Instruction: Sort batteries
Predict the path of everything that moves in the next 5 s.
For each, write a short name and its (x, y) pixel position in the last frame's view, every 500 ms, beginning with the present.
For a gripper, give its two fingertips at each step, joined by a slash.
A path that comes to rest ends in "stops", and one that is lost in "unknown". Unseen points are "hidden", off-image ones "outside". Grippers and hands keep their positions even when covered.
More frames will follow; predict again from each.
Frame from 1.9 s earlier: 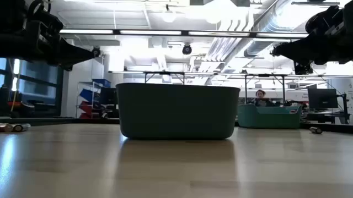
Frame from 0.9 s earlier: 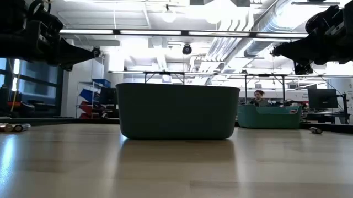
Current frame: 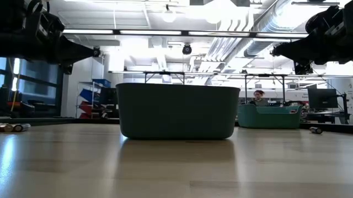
robot's left gripper: (94, 54)/(94, 54) outside (113, 12)/(113, 10) (115, 44)/(115, 40) (109, 71)/(114, 69) (150, 89)/(150, 89) (151, 114)/(148, 115) (150, 127)/(147, 128) (150, 127)/(150, 127) (171, 69)/(170, 69) (181, 4)/(181, 3)

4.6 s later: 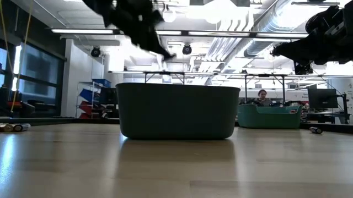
cylindrical battery: (169, 58) (175, 63) (182, 67) (189, 72) (188, 69) hidden hidden hidden hidden hidden hidden
robot's left gripper: (173, 54)/(173, 54) outside (193, 20)/(193, 18) (193, 74)/(194, 73) (192, 70)/(192, 69) (191, 98)/(191, 97) (190, 113)/(190, 113) (191, 132)/(191, 132) (191, 133)/(191, 134) (191, 134)/(191, 135) (196, 89)/(196, 85)

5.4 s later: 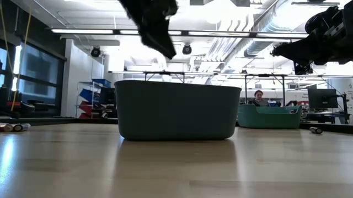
robot's left gripper: (169, 61)/(173, 58) (126, 105)/(134, 106) (124, 118)/(131, 119) (125, 126)/(131, 127) (124, 126)/(126, 126) (124, 96)/(125, 96) (162, 66)/(161, 65) (174, 111)/(174, 111) (171, 129)/(171, 129) (171, 130)/(170, 131) (178, 101)/(178, 100)

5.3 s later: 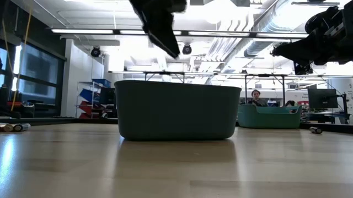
cylindrical battery: hidden hidden hidden hidden hidden hidden hidden (185, 30) (203, 61) hidden hidden
robot's left gripper: (176, 57)/(177, 55) (140, 94)/(146, 94) (136, 117)/(143, 117) (134, 122)/(141, 122) (133, 123)/(137, 123) (133, 126)/(135, 126) (145, 94)/(146, 94) (189, 30)/(189, 28) (205, 68)/(205, 67) (192, 121)/(193, 121) (189, 128)/(189, 128)

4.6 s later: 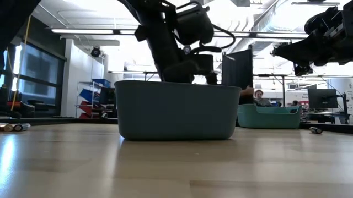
robot's left gripper: (191, 124)/(192, 124) (189, 128)/(190, 128) (193, 82)/(192, 80) (176, 80)/(174, 81) (160, 107)/(157, 109) (160, 122)/(158, 124) (152, 121)/(148, 124) (157, 120)/(156, 122) (156, 128)/(156, 128) (172, 103)/(172, 103) (182, 85)/(182, 85)

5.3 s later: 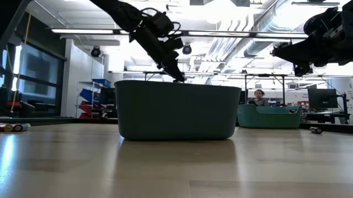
cylindrical battery: (180, 80) (179, 68) hidden hidden hidden hidden hidden hidden hidden hidden hidden
robot's left gripper: (183, 80)/(183, 80) (184, 69)/(184, 69) (172, 118)/(172, 118) (168, 125)/(167, 124) (147, 79)/(149, 80) (133, 114)/(143, 112) (132, 127)/(142, 126) (137, 126)/(140, 126) (163, 99)/(164, 99) (184, 59)/(184, 58) (178, 115)/(178, 115)

